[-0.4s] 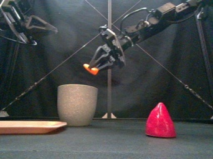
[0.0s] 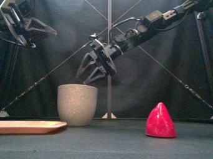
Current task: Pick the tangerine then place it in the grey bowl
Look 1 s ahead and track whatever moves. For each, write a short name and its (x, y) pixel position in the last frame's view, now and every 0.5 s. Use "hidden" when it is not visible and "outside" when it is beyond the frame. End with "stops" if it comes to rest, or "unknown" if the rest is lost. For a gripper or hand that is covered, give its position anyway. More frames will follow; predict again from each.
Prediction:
robot's right gripper: (86, 73) (90, 75) (121, 44)

